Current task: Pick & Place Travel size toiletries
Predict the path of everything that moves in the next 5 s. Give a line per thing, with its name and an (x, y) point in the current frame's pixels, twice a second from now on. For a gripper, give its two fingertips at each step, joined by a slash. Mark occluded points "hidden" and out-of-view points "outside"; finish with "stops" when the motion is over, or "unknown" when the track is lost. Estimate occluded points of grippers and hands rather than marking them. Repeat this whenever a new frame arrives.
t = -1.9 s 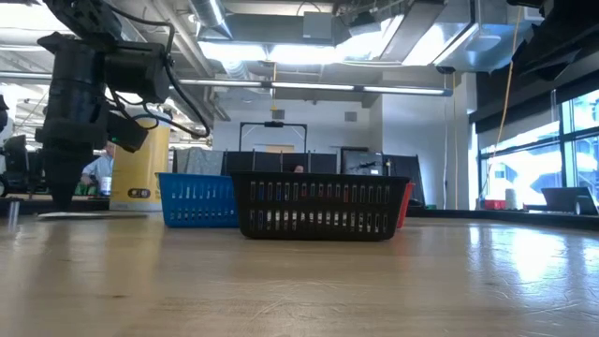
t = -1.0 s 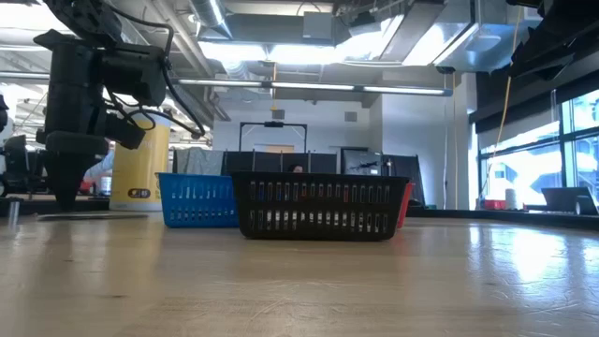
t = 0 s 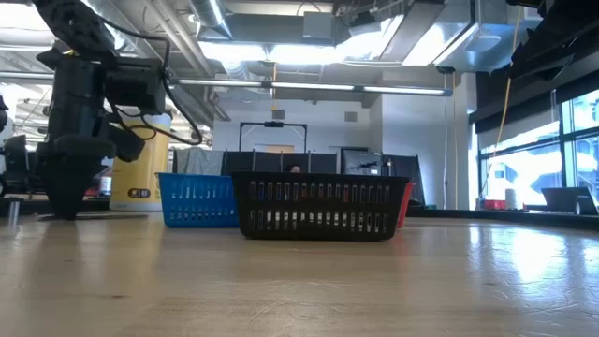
comb in clear wrapper: (93, 216) (94, 216) (95, 215) (95, 217) (98, 216) (109, 211) (124, 215) (130, 217) stops
robot's left gripper: (54, 221)/(61, 224) (55, 222)/(60, 224) (67, 215)/(71, 215) (69, 214)/(71, 214) (70, 214)/(70, 214) (86, 193)/(86, 193) (123, 155)/(123, 155) (136, 152)/(136, 152) (135, 153)/(137, 151) (126, 155)/(129, 153) (122, 155)/(124, 152)
robot's right gripper: (522, 57)/(510, 75) (522, 57)/(510, 75) (521, 59)/(510, 74) (520, 60)/(511, 73) (519, 61)/(512, 72) (519, 62)/(512, 72) (520, 60)/(511, 73) (521, 58)/(510, 75) (517, 57)/(506, 75) outside/(431, 6) (344, 7)/(348, 21)

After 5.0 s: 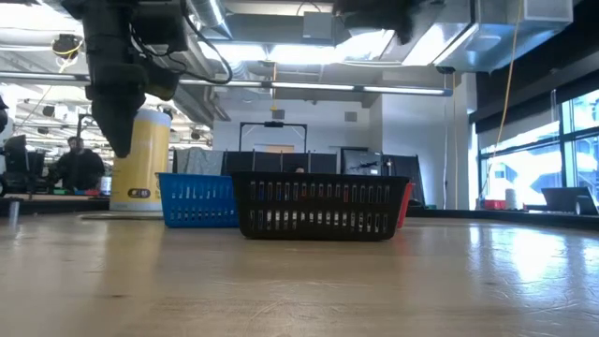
blue plastic basket: (213, 199) (213, 199) (213, 199) (240, 199) (264, 198) (275, 197) stops
red plastic basket: (363, 205) (363, 205) (363, 205) (383, 206) (402, 206) (411, 206) stops
robot's left gripper: (122, 155)/(124, 152) (100, 163)/(101, 162) (130, 203)/(126, 203) (174, 196)/(174, 197) (217, 187)/(218, 186) (146, 172)/(145, 173) (103, 186)/(104, 188) (94, 186)/(96, 187) (82, 206)/(82, 206) (89, 209)/(89, 209) (84, 218)/(84, 218)
robot's right gripper: (344, 7)/(348, 21) (281, 54)/(284, 62) (289, 64)/(289, 65) (311, 45)/(311, 45) (318, 44)/(318, 44) (315, 41)/(315, 41) (312, 33)/(312, 33) stops

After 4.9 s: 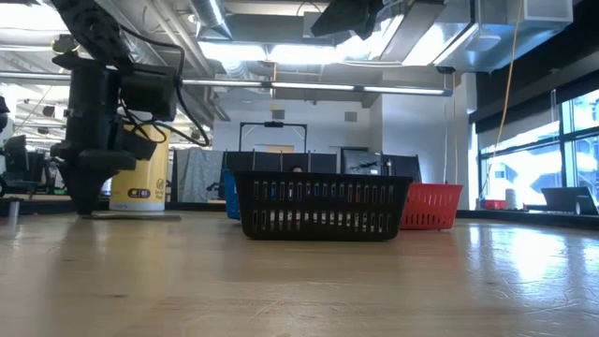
comb in clear wrapper: (130, 217) (130, 217) (130, 217) (135, 218) (147, 219) (153, 221) (152, 224) (147, 227) (130, 237) (114, 247) (110, 255)
robot's left gripper: (85, 216)/(85, 216) (81, 220)/(81, 220) (80, 221)/(80, 221) (80, 222)/(80, 222) (99, 222)/(99, 222) (93, 227)/(93, 227) (74, 232)/(74, 232) (86, 204)/(86, 204) (111, 231)/(111, 231) (26, 243)/(26, 243) (1, 291)/(1, 291)
robot's right gripper: (311, 32)/(311, 32) (310, 25)/(310, 25) (276, 61)/(276, 63) (232, 83)/(234, 86) (227, 106)/(231, 110) (255, 99)/(256, 102) (302, 12)/(305, 22) (315, 4)/(318, 14) (318, 9)/(320, 18) (318, 11)/(321, 20) (322, 13)/(324, 22)

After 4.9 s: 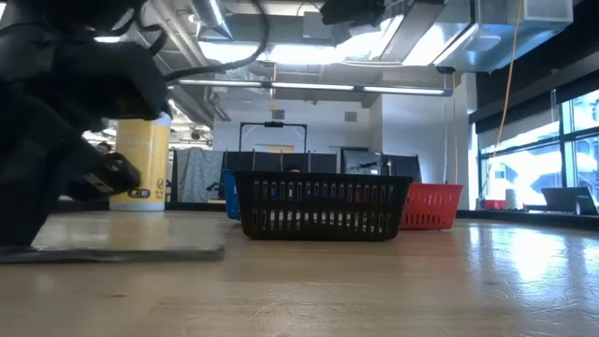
comb in clear wrapper: (101, 255) (146, 254) (191, 253) (228, 253) (228, 253) (229, 254) (238, 254) (241, 254) (243, 254) (274, 259) (273, 260)
robot's left gripper: outside (147, 253)/(147, 253) (151, 211)/(151, 211) (147, 240)/(147, 240) (146, 226)/(146, 226) (142, 221)/(142, 221) (141, 249)/(141, 249) (141, 256)/(141, 256) (141, 256)/(141, 256) (151, 279)/(151, 279) (149, 279)/(149, 279)
robot's right gripper: (319, 12)/(322, 20) outside outside outside outside outside outside outside (382, 72)/(381, 73) (374, 128)/(355, 138) (412, 251)/(372, 229)

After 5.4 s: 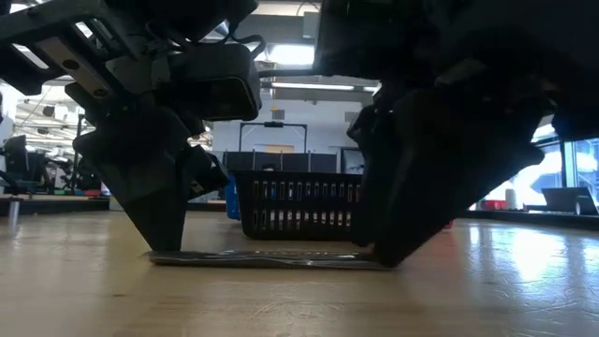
comb in clear wrapper: (272, 260) (271, 260) (267, 260) (264, 259) (266, 260) (269, 261) (277, 254) (287, 244) (291, 239) stops
robot's left gripper: (143, 280)/(143, 280) (142, 280)/(142, 280) (136, 280)/(136, 280) (134, 281)/(134, 281) (143, 277)/(143, 277) (142, 277)/(120, 270) (113, 253)/(64, 234) (114, 241)/(74, 235) (112, 241)/(73, 236) (129, 247)/(85, 239) (143, 246)/(76, 236)
robot's right gripper: (377, 264)/(355, 243) (375, 299)/(356, 271) (370, 289)/(363, 280) (376, 292)/(375, 292) (380, 290)/(380, 290) (386, 279)/(386, 279) (386, 278)/(386, 278) (391, 248)/(391, 248) (387, 232)/(387, 232) (378, 227)/(378, 227) (376, 226)/(376, 226)

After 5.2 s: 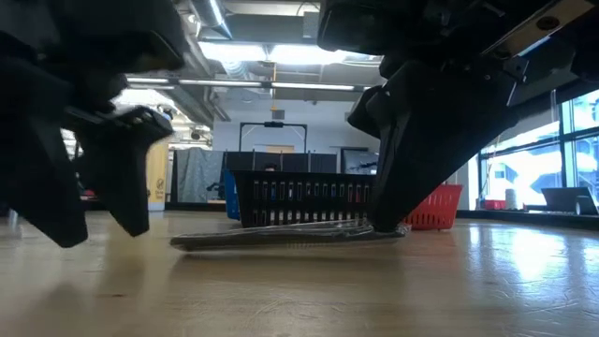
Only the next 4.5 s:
comb in clear wrapper: (289, 237) (287, 236) (285, 235) (286, 240) (287, 250) (287, 252) (270, 259) (258, 264) (257, 223) (256, 169)
robot's left gripper: (139, 236)/(78, 244) (175, 211)/(121, 247) (221, 224)/(191, 278) (226, 246)/(213, 274) (228, 254)/(228, 254) (224, 259)/(224, 259) (197, 256)/(197, 256) (190, 256)/(190, 256) (199, 199)/(199, 199) (204, 128)/(204, 128)
robot's right gripper: (378, 226)/(378, 226) (373, 225)/(373, 225) (369, 223)/(369, 223) (370, 223)/(369, 223) (369, 223)/(369, 223) (368, 204)/(361, 203) (452, 132)/(423, 139) (474, 130)/(445, 133) (476, 128)/(447, 131) (494, 139)/(465, 138)

